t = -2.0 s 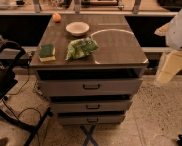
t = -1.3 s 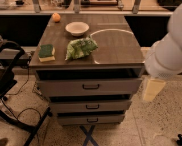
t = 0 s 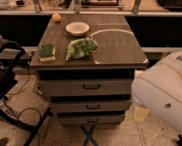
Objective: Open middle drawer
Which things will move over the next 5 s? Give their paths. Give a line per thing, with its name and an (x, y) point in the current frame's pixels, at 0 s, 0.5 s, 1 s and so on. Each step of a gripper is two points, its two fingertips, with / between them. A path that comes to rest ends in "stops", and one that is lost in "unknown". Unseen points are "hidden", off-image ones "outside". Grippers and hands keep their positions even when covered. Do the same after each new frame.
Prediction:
grey drawer with black handle: (91, 104) (91, 104) (91, 104) (91, 104) (91, 104) (91, 104) (91, 104) (91, 104) (91, 106) (91, 109) (91, 110)
robot gripper: (136, 71)/(138, 120) (124, 95)/(129, 139) (115, 103)/(121, 143) (107, 103)/(113, 139) (99, 104)/(105, 136) (93, 104)/(99, 134) (91, 105)/(96, 133) (91, 107)/(94, 126) (92, 111)/(94, 122) (93, 115)/(94, 120) (95, 119)/(96, 123)

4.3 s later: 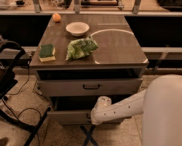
robot gripper: (93, 115)/(94, 120) (94, 117)/(95, 121) (97, 123)/(98, 127) stops

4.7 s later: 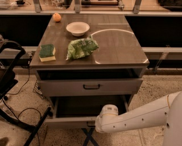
robot gripper: (97, 123)/(98, 127) (97, 124)/(98, 128) (98, 124)/(98, 128) (98, 124)/(98, 128) (98, 124)/(98, 128) (98, 124)/(98, 128) (98, 124)/(98, 128) (98, 124)/(98, 127) (99, 122)/(100, 126) (102, 119)/(103, 122) (106, 112)/(106, 115)

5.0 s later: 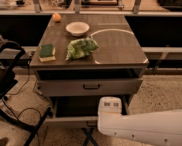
grey drawer with black handle: (91, 112) (91, 112) (91, 112) (91, 112) (91, 112) (91, 113) (92, 117) (92, 118) (92, 120) (92, 122) (92, 123)
robot gripper: (106, 112)/(106, 115) (109, 104)/(109, 108) (111, 101)/(112, 105) (114, 100)/(114, 104) (115, 106)/(115, 109) (115, 113)/(116, 117) (114, 119)/(115, 123) (115, 121)/(115, 124) (115, 126)/(116, 129) (115, 129)/(116, 133) (114, 131)/(114, 135)

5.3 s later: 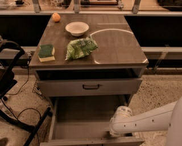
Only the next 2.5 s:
grey drawer with black handle: (92, 123) (92, 124) (92, 126) (92, 126) (92, 127) (92, 128)
robot gripper: (113, 132)/(113, 136) (113, 134)/(114, 138) (114, 139)/(115, 143) (114, 138)/(114, 143) (113, 136)/(114, 143) (113, 126)/(115, 145)

